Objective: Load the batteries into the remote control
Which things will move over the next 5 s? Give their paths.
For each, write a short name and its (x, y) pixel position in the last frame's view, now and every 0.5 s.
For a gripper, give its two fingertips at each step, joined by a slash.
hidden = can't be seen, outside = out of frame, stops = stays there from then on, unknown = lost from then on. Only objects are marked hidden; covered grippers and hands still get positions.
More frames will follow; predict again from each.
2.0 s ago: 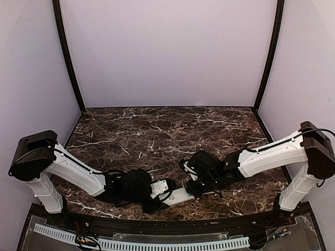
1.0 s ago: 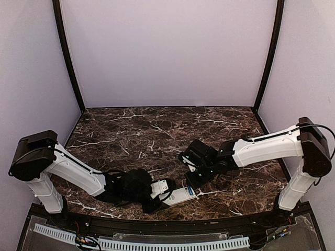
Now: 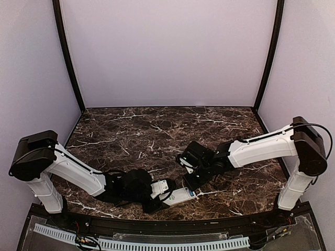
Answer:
robot's left gripper: (165, 196)/(168, 207) (164, 195)/(168, 207) (164, 194)/(168, 206) (164, 194)/(168, 206) (164, 194)/(168, 206) (164, 194)/(168, 206) (161, 191)/(166, 209) (178, 182)/(180, 198) (187, 182)/(186, 194) (184, 188)/(184, 194) (185, 189)/(185, 193)
robot's right gripper: (187, 185)/(188, 184) (187, 186)/(188, 185) (188, 187)/(189, 186) (191, 191)/(193, 190) (194, 188)/(199, 187) (187, 187)/(194, 184) (188, 182)/(196, 180) (195, 177)/(204, 176) (203, 179)/(211, 178) (204, 181)/(213, 181) (206, 181)/(214, 181)

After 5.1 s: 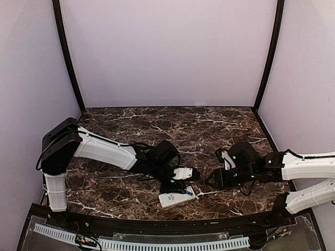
blue battery: (187, 192) (188, 185) (189, 149) (182, 130) (177, 124) (175, 126) (180, 133) (192, 160) (195, 173) (194, 180) (194, 187)
robot's left gripper: (185, 189)/(185, 193) (185, 191)/(185, 192) (185, 148)/(186, 149) (177, 127)/(178, 128) (175, 128)/(176, 129) (174, 128)/(175, 129) (165, 131)/(179, 145) (158, 179)/(167, 199) (160, 191)/(166, 211) (168, 193)/(172, 204) (167, 196)/(169, 208)
robot's right gripper: (206, 181)/(214, 181) (206, 182)/(214, 181) (208, 144)/(215, 146) (191, 116)/(195, 117) (177, 118)/(180, 119) (176, 119)/(177, 119) (181, 124)/(182, 125) (193, 157)/(194, 157) (194, 167)/(195, 166) (192, 172)/(193, 171) (188, 184)/(189, 183)

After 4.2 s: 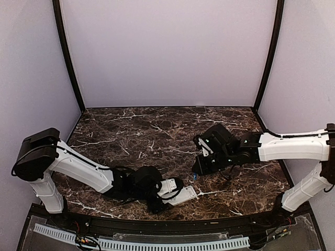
blue battery: (195, 176) (194, 183) (193, 191) (193, 196) (194, 197) hidden hidden hidden hidden (192, 199) (193, 199)
robot's left gripper: (167, 190)/(172, 207) (166, 195)/(169, 207) (168, 197)/(170, 209) (170, 198)/(172, 210) stops
robot's right gripper: (193, 170)/(194, 169) (189, 177)/(191, 177) (189, 187)/(190, 186) (190, 190)/(191, 189) (192, 191)/(193, 190) (191, 195)/(192, 195) (192, 197)/(193, 197) (192, 199)/(196, 198) (194, 200)/(198, 198) (192, 191)/(197, 190) (189, 193)/(192, 191)

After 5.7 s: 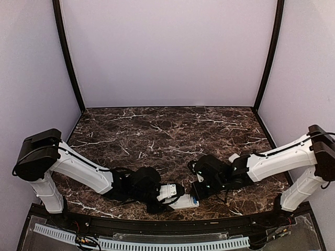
robot's right gripper: (191, 193)/(193, 192) (191, 194)/(192, 193) (193, 196)/(194, 195) (193, 196)/(195, 196) (193, 196)/(195, 196) (193, 200)/(195, 200) (193, 200)/(195, 200) (194, 199)/(195, 199) (202, 196)/(203, 196) (194, 192)/(196, 191) (192, 195)/(193, 195)

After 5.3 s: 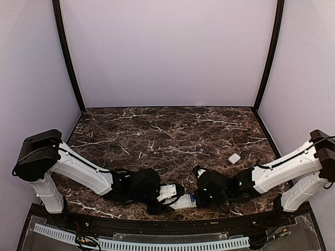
robot's right gripper: (194, 196)/(194, 196) (191, 188)/(194, 187) (189, 194)/(192, 193) (189, 194)/(191, 193) (191, 192)/(192, 191) (191, 190)/(192, 189) (193, 192)/(194, 191) (193, 194)/(194, 194) (194, 195)/(195, 195) stops

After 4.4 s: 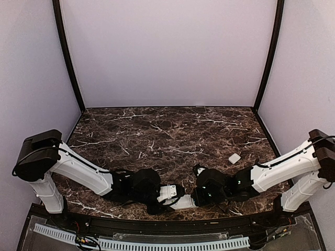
robot's right gripper: (193, 197)/(194, 196) (195, 196)/(196, 196) (193, 197)/(195, 197) (193, 199)/(196, 199) (194, 201)/(197, 200) (199, 194)/(203, 192) (192, 190)/(197, 189) (194, 192)/(199, 190) (191, 193)/(196, 191) (190, 193)/(193, 192) (189, 194)/(190, 193)

